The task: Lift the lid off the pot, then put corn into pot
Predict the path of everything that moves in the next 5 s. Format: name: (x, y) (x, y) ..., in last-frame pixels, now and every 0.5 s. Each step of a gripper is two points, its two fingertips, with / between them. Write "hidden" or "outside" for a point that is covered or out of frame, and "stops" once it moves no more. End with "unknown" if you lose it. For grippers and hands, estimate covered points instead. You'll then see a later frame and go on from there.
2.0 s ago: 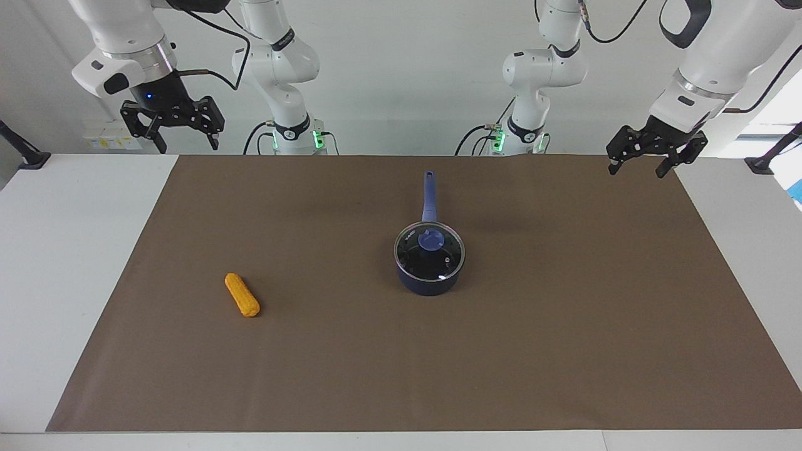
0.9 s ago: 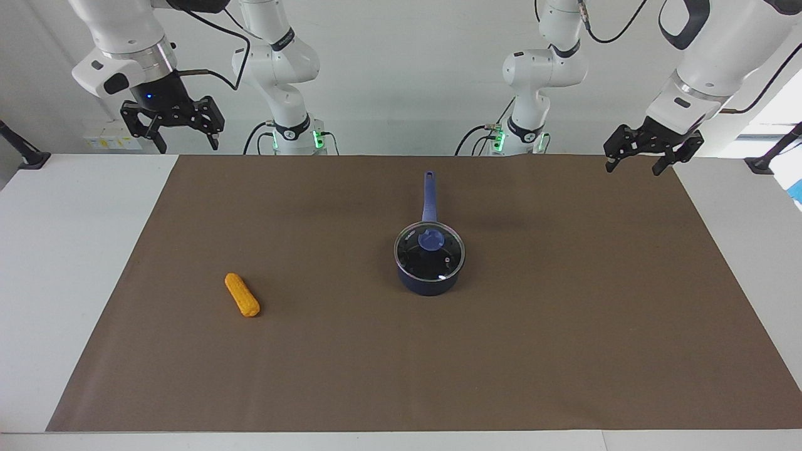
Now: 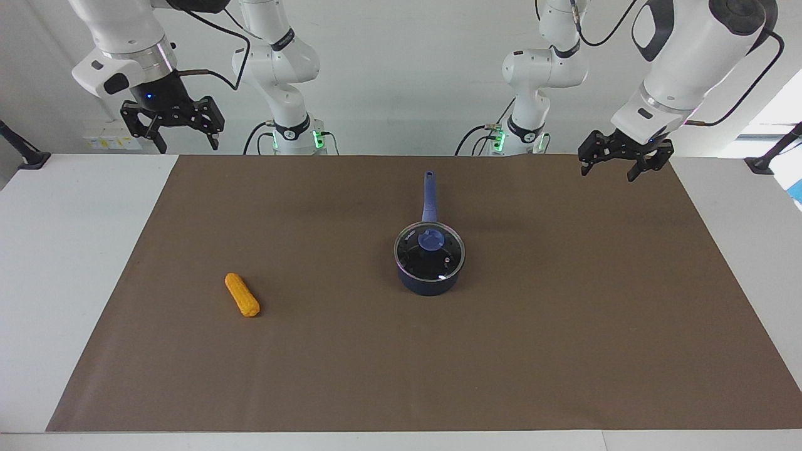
glass lid with blue knob: (430, 249) (430, 249) (430, 249) (430, 249) (430, 249) (430, 249) (430, 249) (430, 249) (431, 250) (434, 252) (450, 254)
robot's left gripper: (587, 173)/(630, 178) (558, 185)/(600, 190) (518, 199)/(559, 201) (484, 211)/(523, 211) (446, 231)/(482, 228) (423, 241)/(459, 235) (415, 246)/(451, 240) (415, 247)/(450, 241) (422, 249)/(445, 244) (426, 249)/(449, 245) (445, 251)/(468, 245)
robot's right gripper: (165, 150)/(214, 147) (165, 150)/(214, 147) (165, 150)/(214, 147) (165, 150)/(214, 147) (165, 150)/(214, 147) (166, 150)/(214, 147) (177, 163)/(224, 157) (198, 235)/(240, 230) (211, 306)/(249, 291) (222, 312)/(257, 294) (231, 309)/(252, 298)

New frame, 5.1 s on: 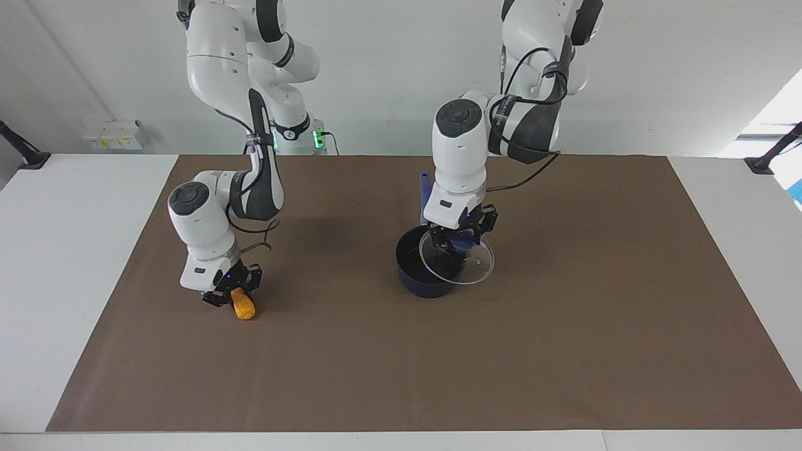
glass lid with blue knob: (456, 254) (500, 263) (526, 253) (539, 241) (553, 231) (567, 230) stops
yellow corn cob: (241, 298) (233, 286) (283, 269) (353, 262) (413, 259) (432, 258) stops
robot's left gripper: (452, 250)/(476, 243) (495, 259)/(518, 250) (526, 252)/(547, 243) (541, 236)/(559, 226) (552, 229)/(569, 219) (567, 233)/(588, 218) (572, 256)/(600, 239) (564, 272)/(597, 262) (589, 247)/(626, 245) (608, 207)/(648, 208) (614, 183)/(655, 183)
robot's right gripper: (234, 307)/(249, 300) (227, 293)/(242, 287) (270, 274)/(286, 270) (337, 257)/(353, 254) (413, 262)/(427, 261) (424, 260)/(438, 258) (420, 263)/(434, 262) (423, 265)/(436, 264) (416, 268)/(440, 264) (398, 262)/(434, 259) (309, 248)/(352, 247)

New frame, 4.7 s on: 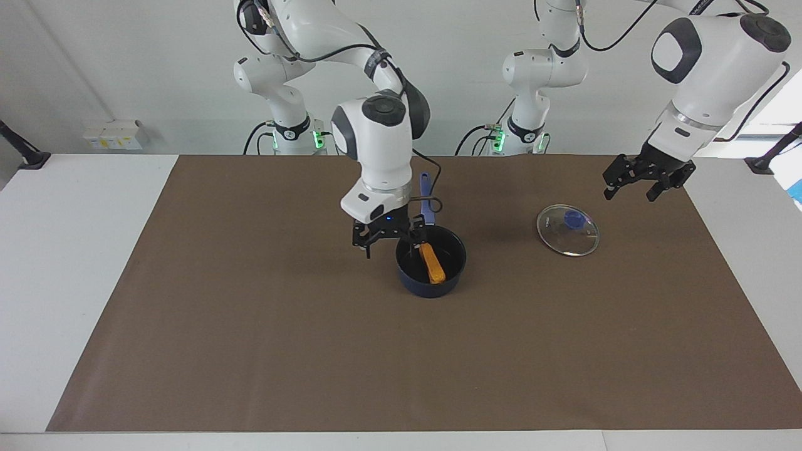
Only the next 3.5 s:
robot's left gripper: (611, 197)/(651, 198) (610, 179)/(651, 180) (613, 163)/(655, 164) stops
robot's right gripper: (370, 256)/(409, 255) (272, 236)/(317, 236) (199, 213)/(244, 214) (162, 190)/(209, 190) (164, 157)/(212, 155) (167, 140)/(214, 138) (162, 142)/(210, 141) (159, 144)/(209, 143)

